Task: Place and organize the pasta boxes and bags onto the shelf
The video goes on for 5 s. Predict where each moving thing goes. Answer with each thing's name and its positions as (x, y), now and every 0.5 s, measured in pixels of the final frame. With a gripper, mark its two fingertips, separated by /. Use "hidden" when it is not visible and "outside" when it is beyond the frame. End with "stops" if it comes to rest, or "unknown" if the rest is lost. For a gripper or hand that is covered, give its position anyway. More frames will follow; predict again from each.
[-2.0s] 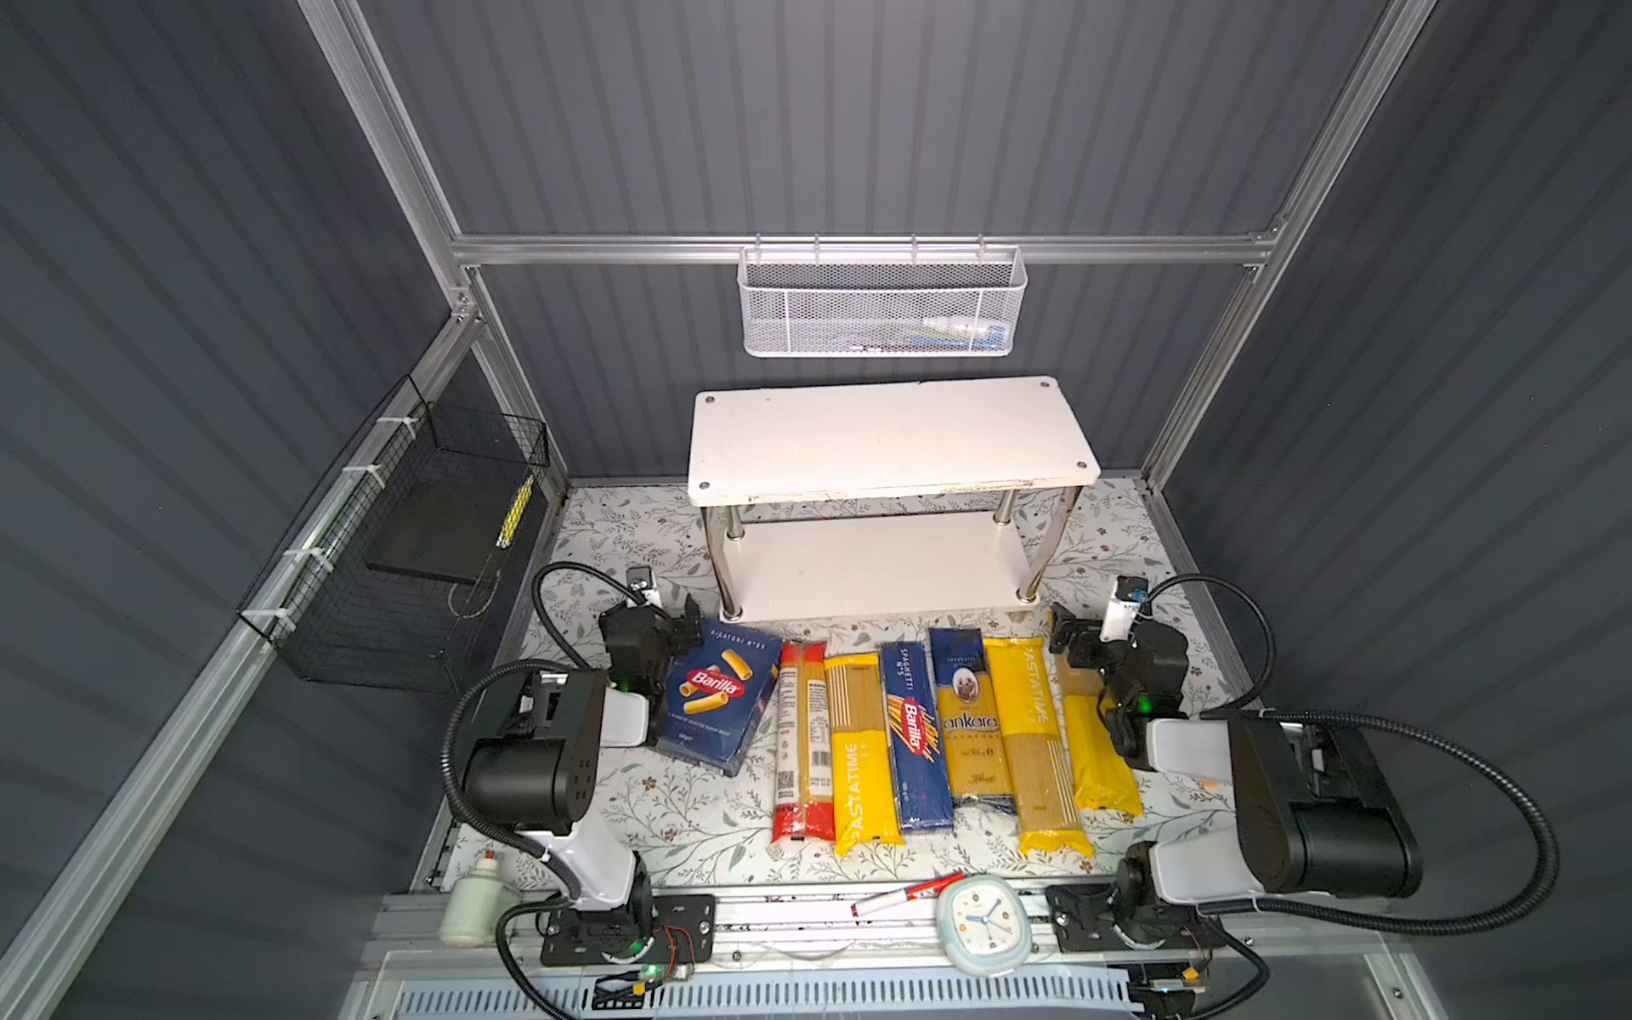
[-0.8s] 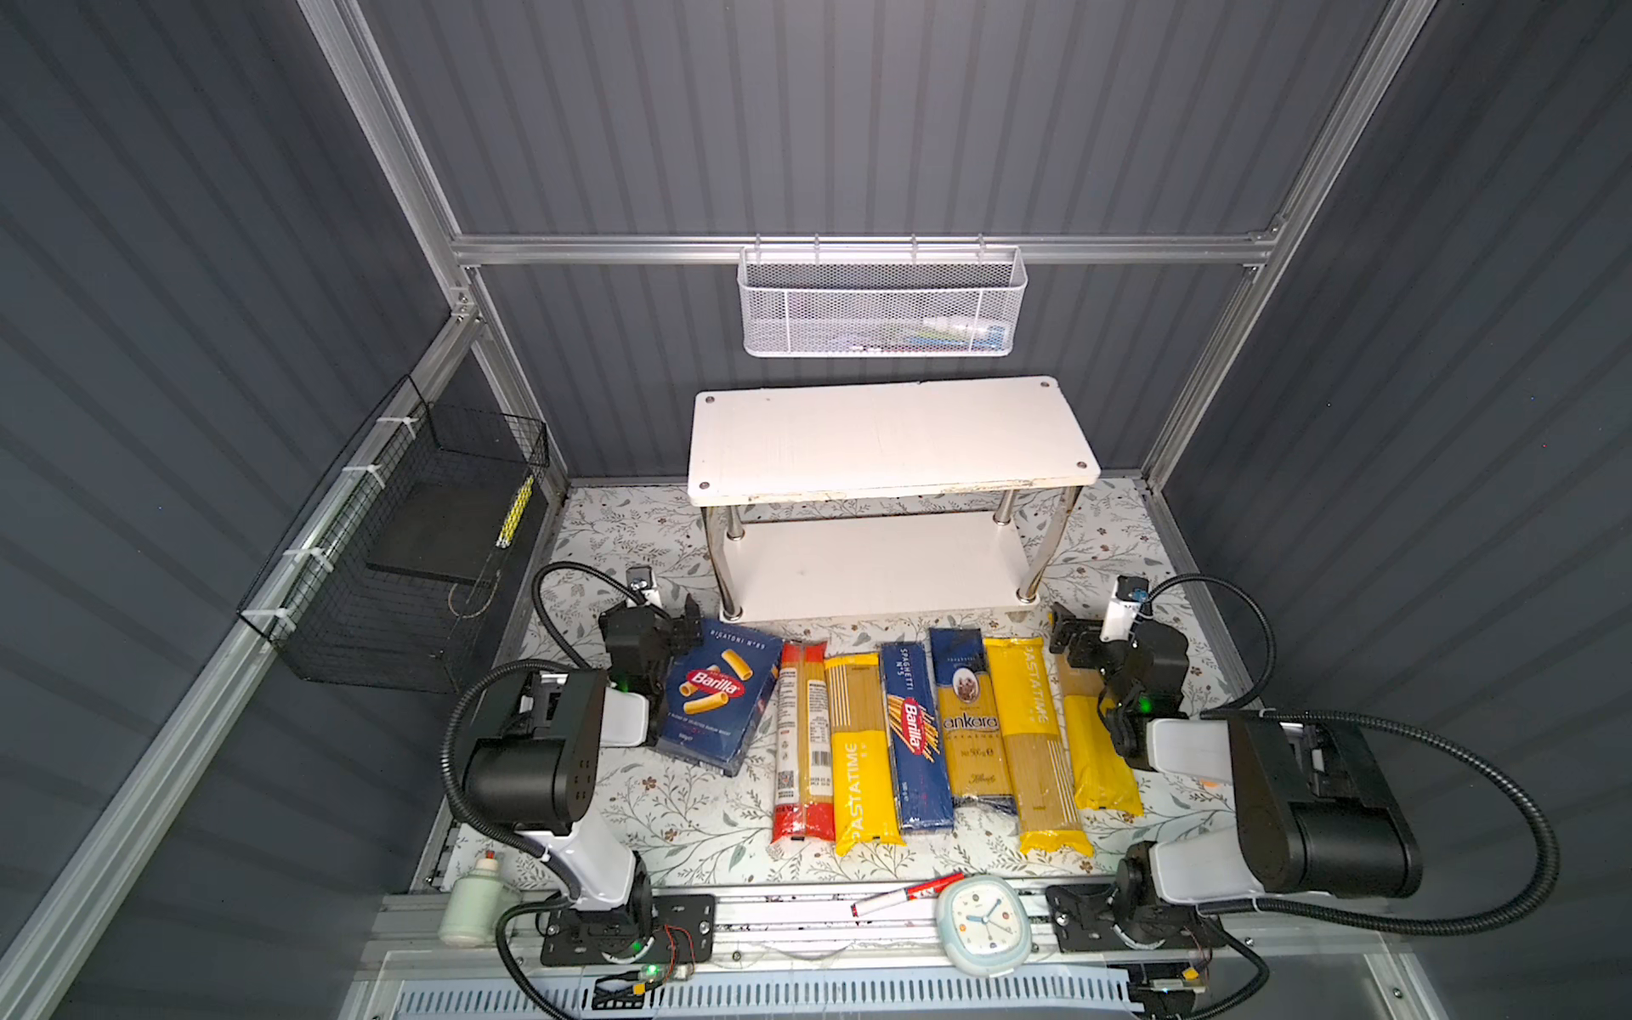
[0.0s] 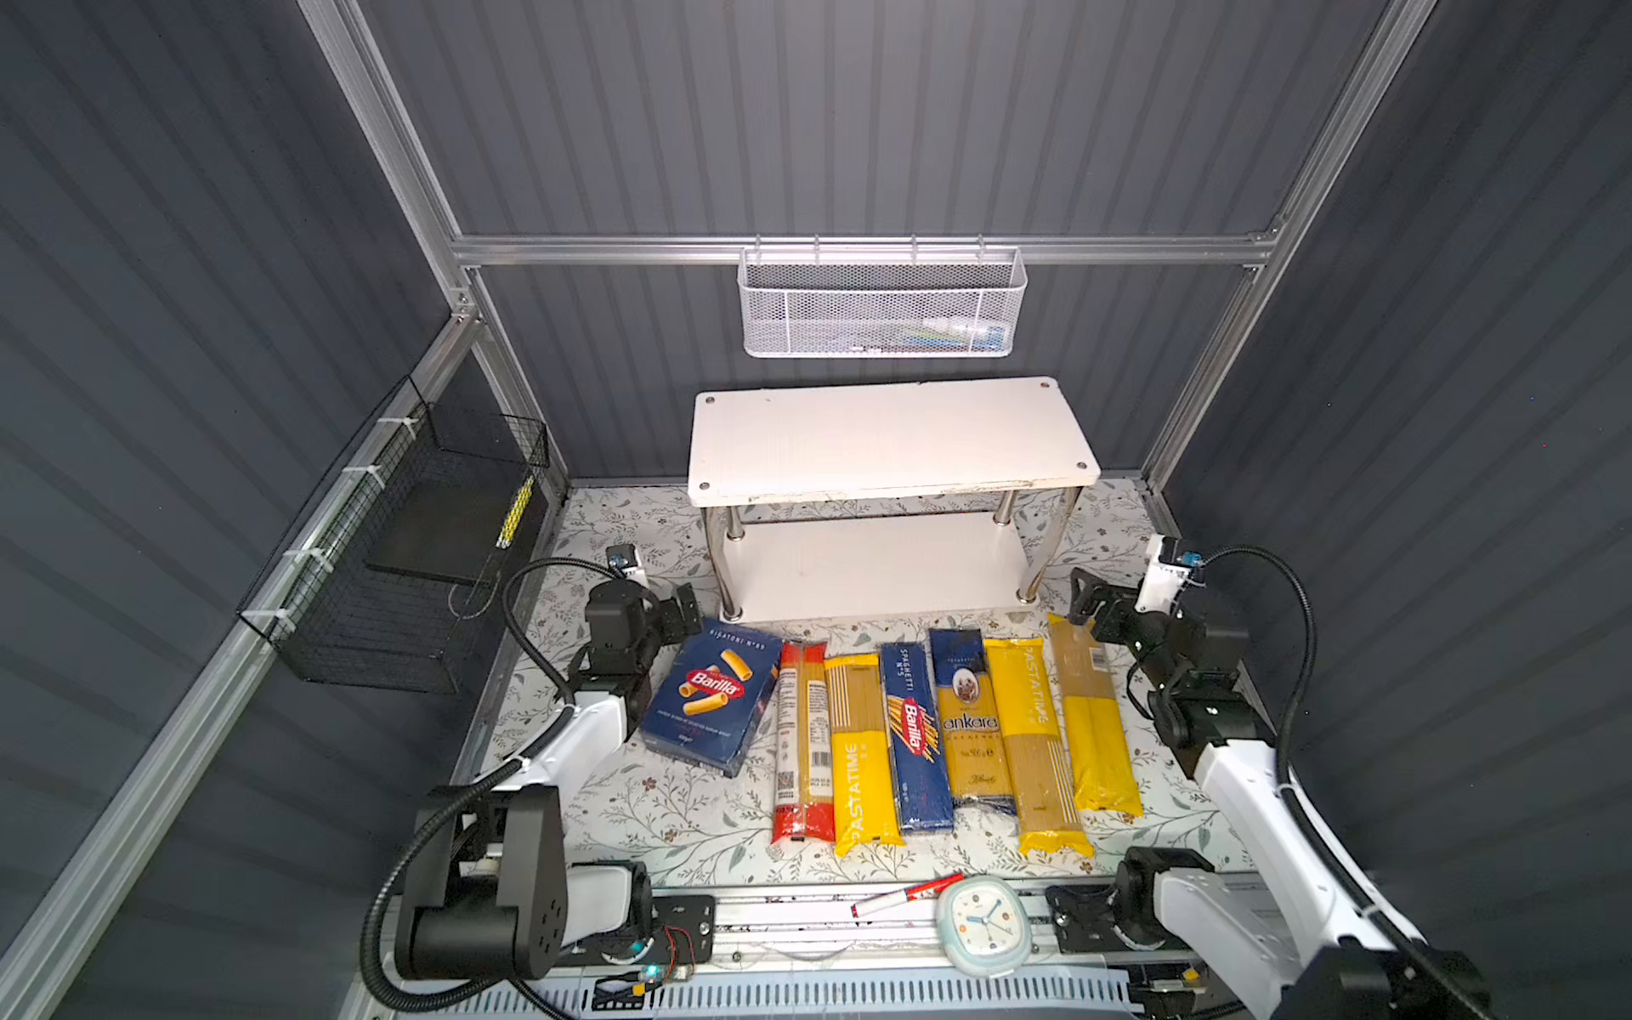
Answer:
robot's left gripper: (627, 598)/(690, 587) (640, 628)/(704, 619) (649, 634)/(713, 631) stops
robot's right gripper: (1072, 573)/(1136, 583) (994, 673)/(1056, 675) (999, 704)/(1065, 717) (1000, 718)/(1066, 735) (1001, 732)/(1068, 748) (1001, 734)/(1066, 749) (1002, 737)/(1066, 750) (1006, 740)/(1059, 751) (1025, 742)/(1041, 745) (1033, 725)/(1039, 727) (1044, 699)/(1044, 699)

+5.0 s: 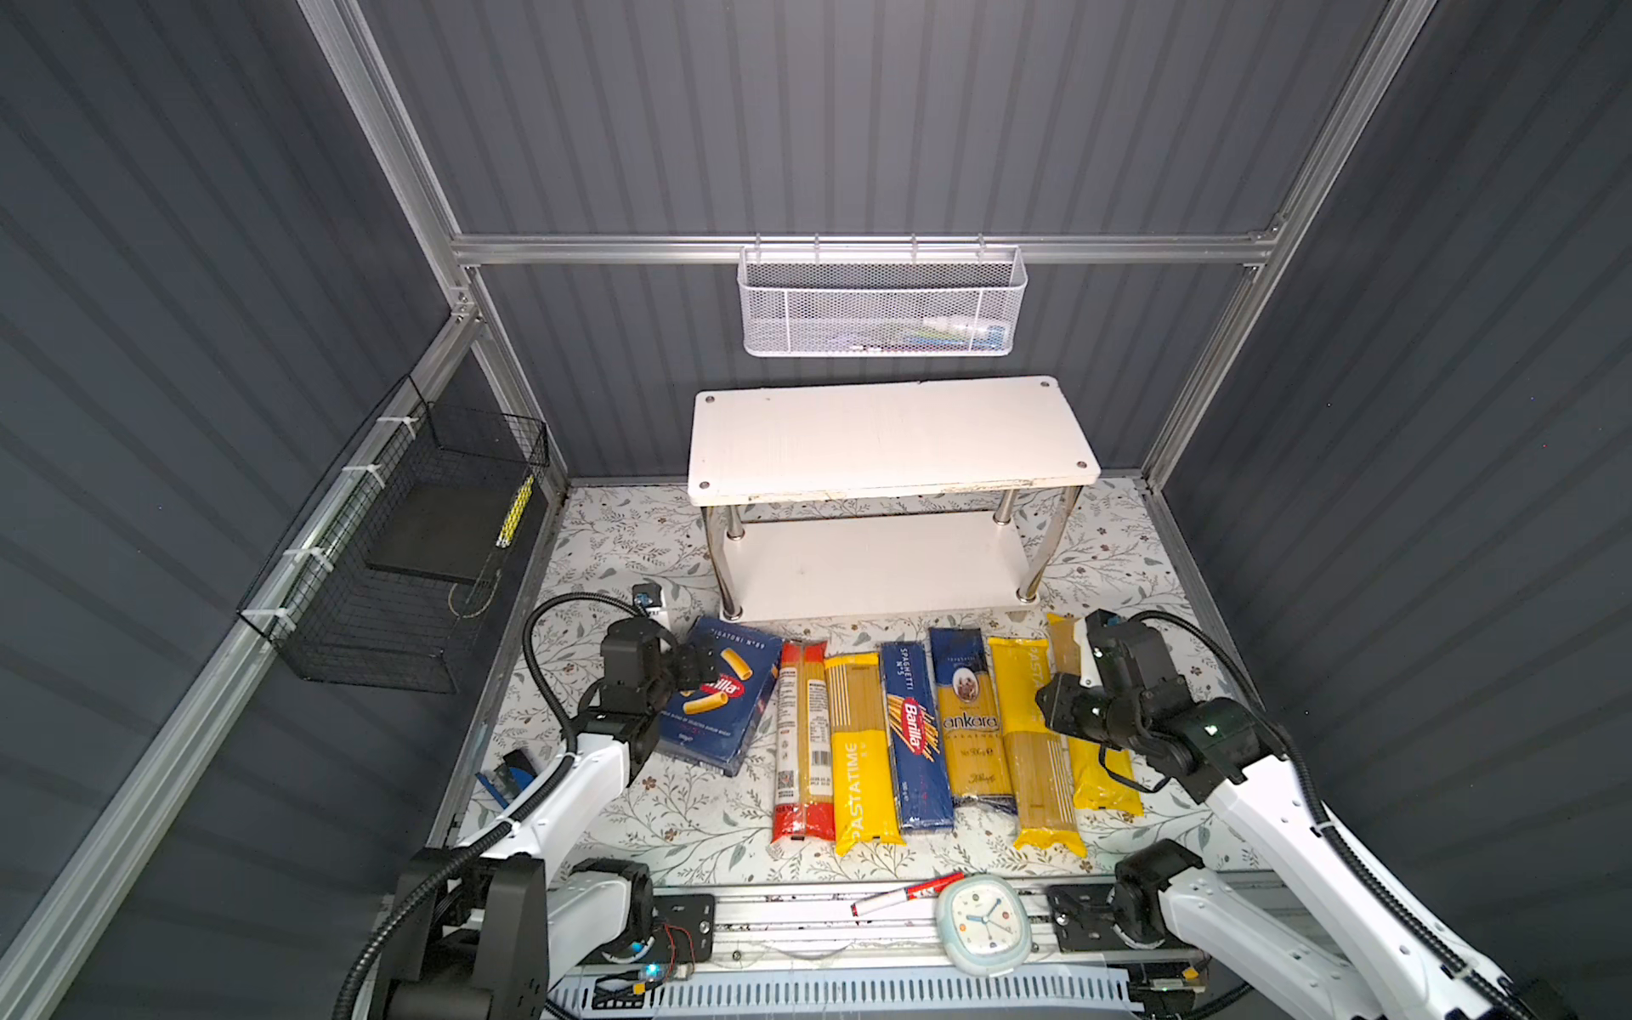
robot's right gripper: (1044, 699)/(1044, 699) (1056, 641)/(1057, 641) (1077, 600)/(1077, 600) (1017, 691)/(1079, 709) (1005, 716)/(1074, 729) (998, 717)/(1066, 725) (999, 722)/(1061, 733) (1005, 730)/(1059, 742) (1014, 732)/(1053, 741) (1027, 731)/(1045, 736) (1033, 709)/(1050, 715)

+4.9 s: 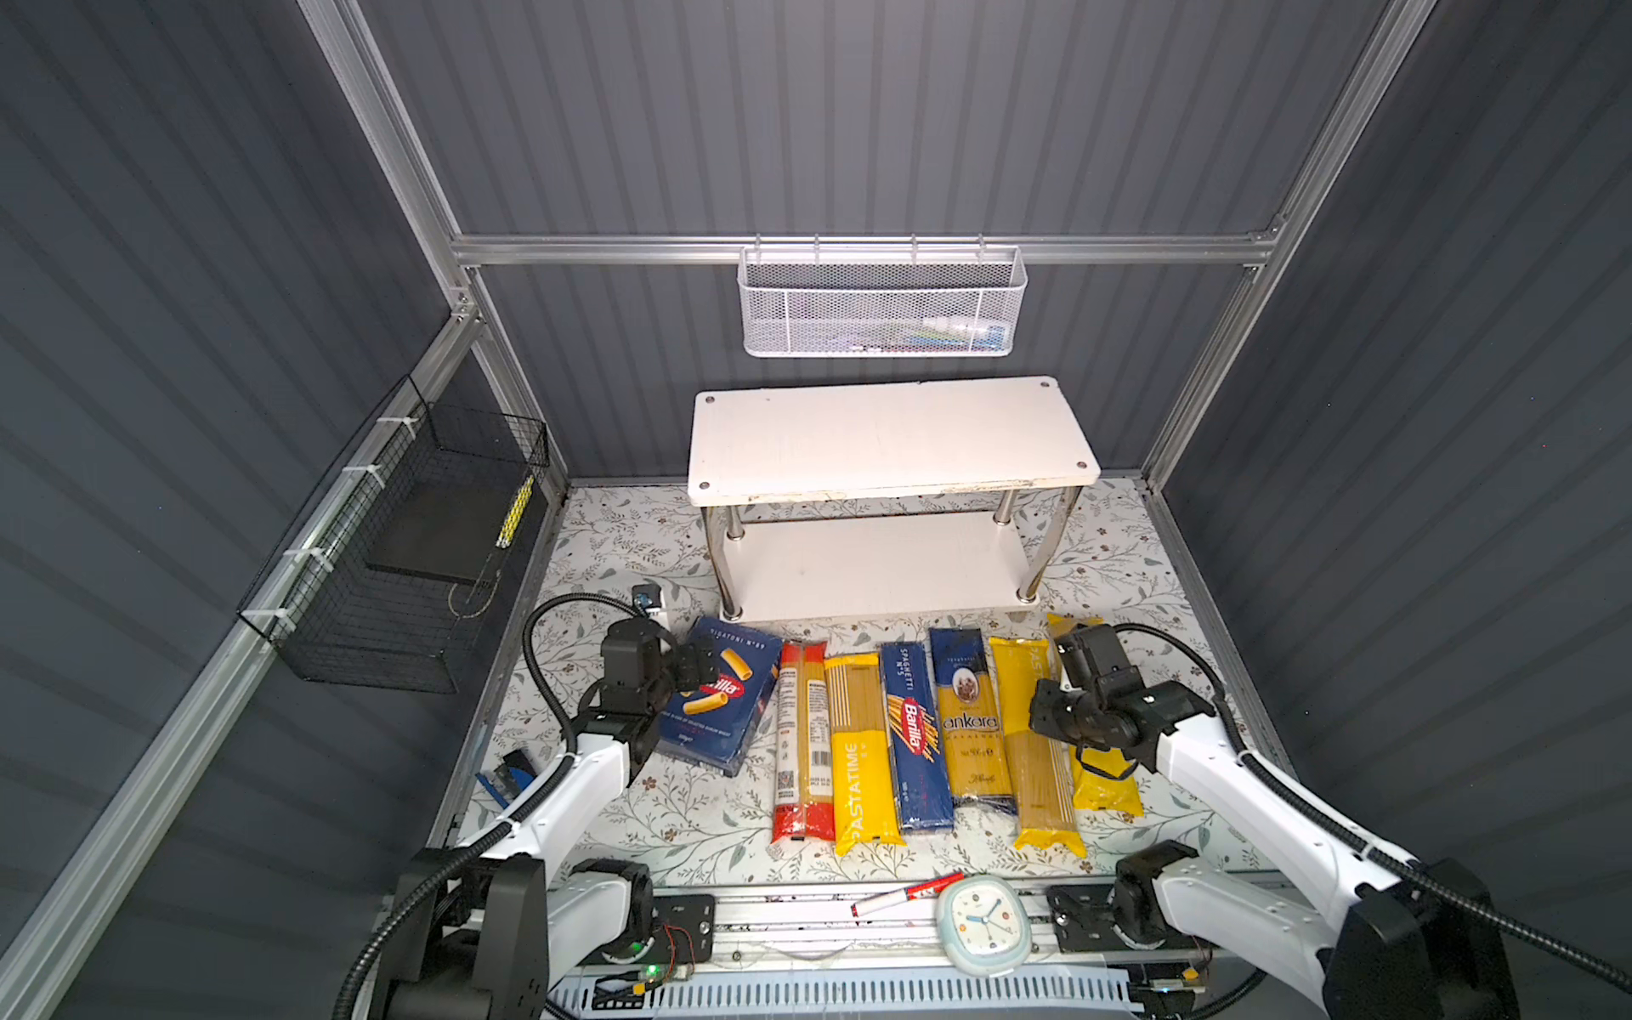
yellow spaghetti bag: (1033, 739) (1033, 739) (1033, 739) (1033, 739) (1033, 739) (1040, 733) (1068, 713) (1103, 653) (1125, 583) (1097, 484) (1084, 419)
robot's right gripper: (1041, 714)/(1041, 714) (1009, 721)/(1066, 738) (1006, 735)/(1060, 746) (1006, 735)/(1051, 743) (1017, 734)/(1039, 739) (1034, 729)/(1037, 730) (1062, 705)/(1063, 705) (1097, 641)/(1098, 642) (1117, 577)/(1118, 577) (1082, 477)/(1085, 478) (1070, 412)/(1075, 412)

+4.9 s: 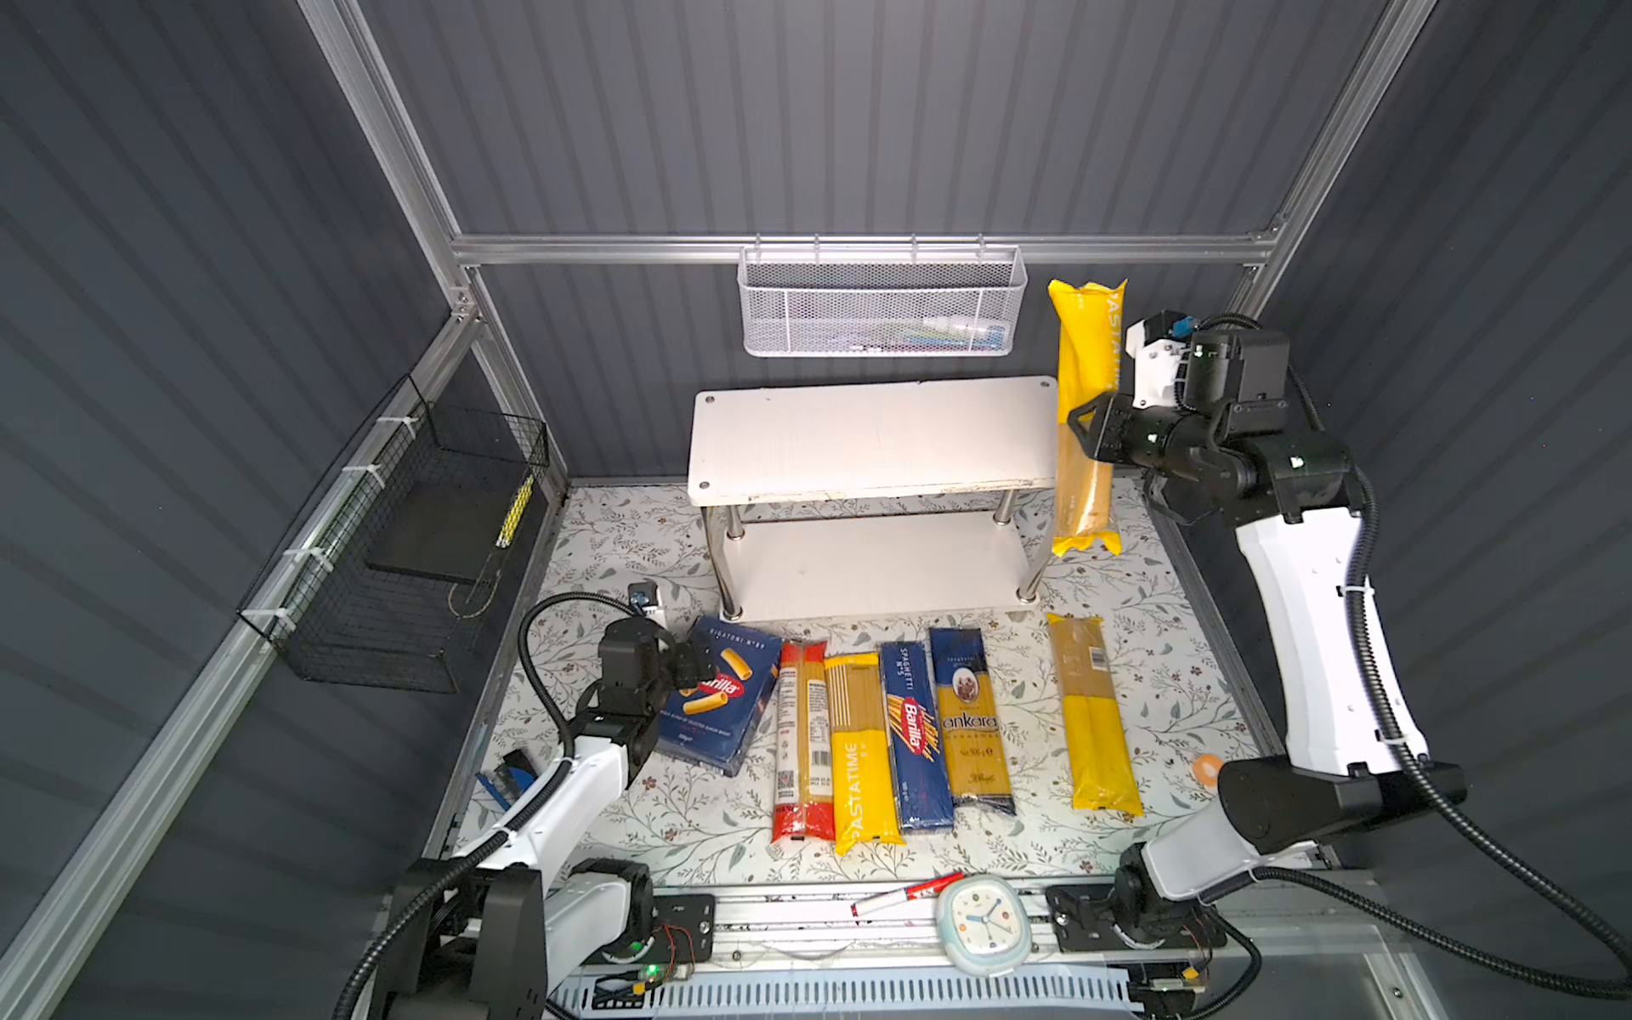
yellow spaghetti bag: (1086, 418) (1066, 421) (1061, 440) stops
robot's right gripper: (1073, 418)/(1077, 419) (1055, 403)/(1066, 405) (1053, 388)/(1078, 395) (1100, 449)/(1153, 454) (1079, 568)/(1149, 573) (1090, 653)/(1165, 679) (1062, 666)/(1127, 698) (1080, 670)/(1136, 713) (1070, 683)/(1119, 730) (1038, 700)/(1094, 740) (1041, 712)/(1107, 743)

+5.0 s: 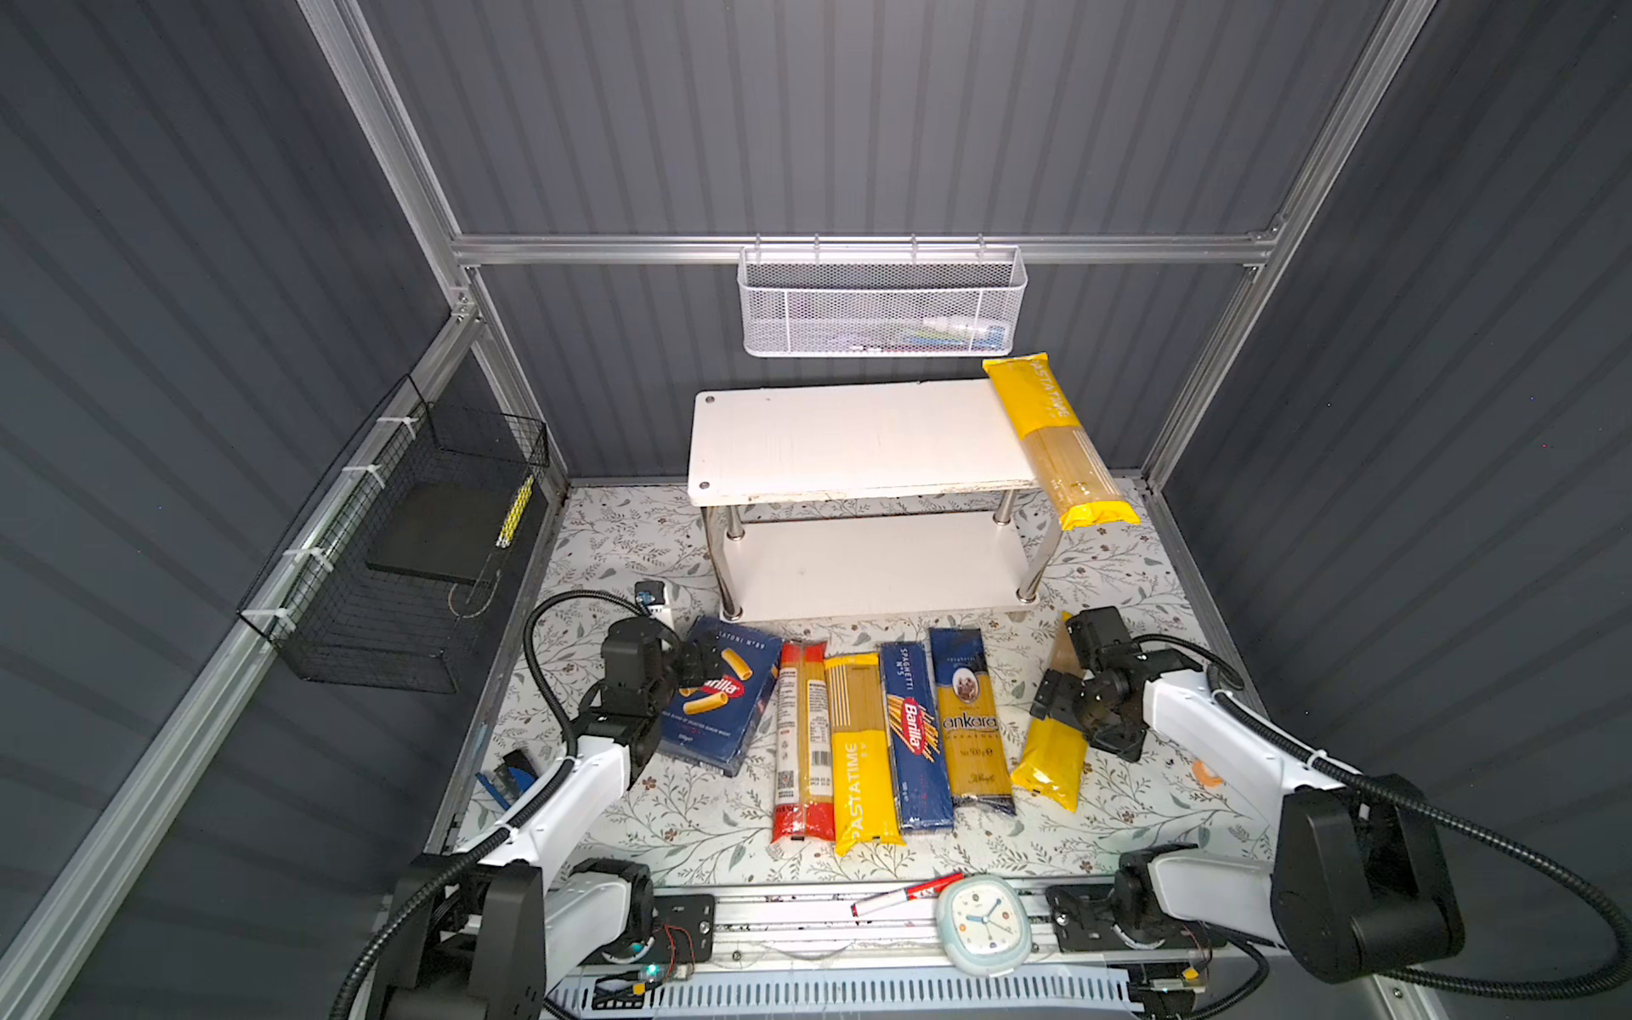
robot's right gripper: (1041, 711)/(1107, 742) (1034, 705)/(1098, 735) (1033, 704)/(1096, 735) (1031, 712)/(1088, 739) (1038, 720)/(1083, 741) (1048, 725)/(1074, 738) (1058, 729)/(1069, 735) (1075, 731)/(1077, 732) (1082, 693)/(1087, 696) (1044, 697)/(1109, 730) (1034, 709)/(1099, 735)

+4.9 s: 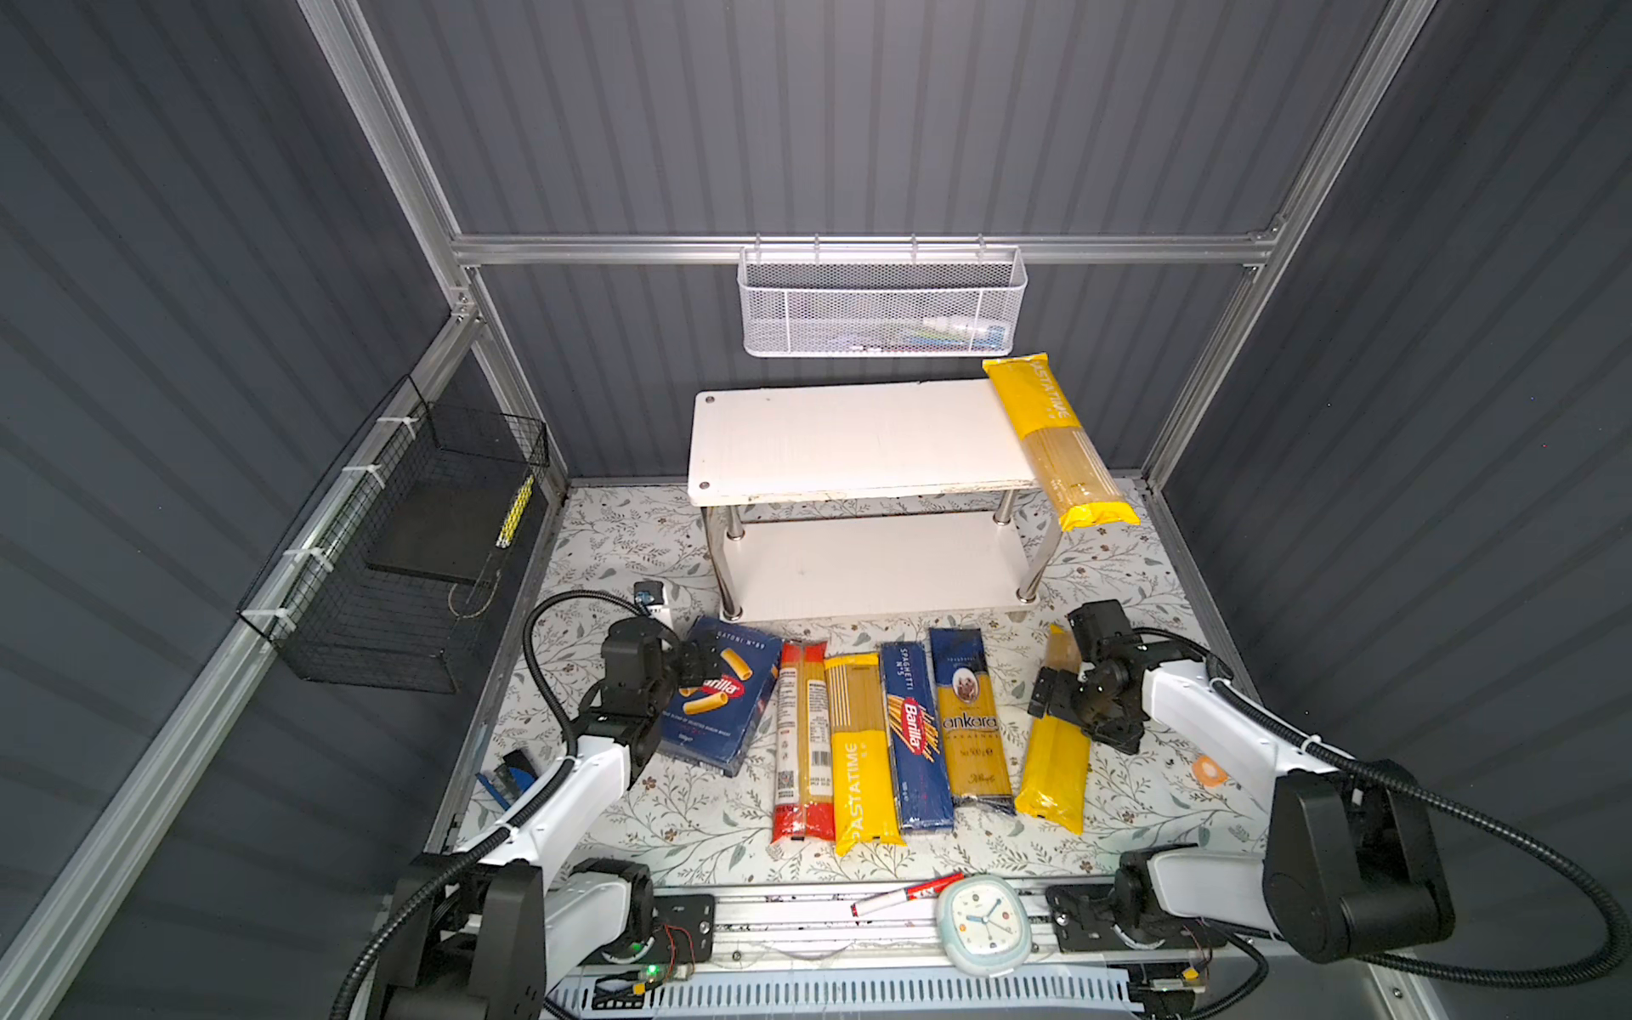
yellow spaghetti bag: (1063, 727) (1063, 727) (1063, 727) (1062, 724) (1062, 720) (1078, 712) (1118, 670) (1164, 607) (1193, 557) (1120, 497) (1043, 436)
robot's right gripper: (1035, 710)/(1100, 737) (1029, 712)/(1094, 737) (1031, 713)/(1083, 733) (1040, 715)/(1073, 728) (1051, 716)/(1063, 721) (1073, 709)/(1074, 710) (1112, 666)/(1113, 667) (1153, 611)/(1154, 611) (1182, 562)/(1183, 563) (1122, 487)/(1123, 487) (1032, 444)/(1033, 444)

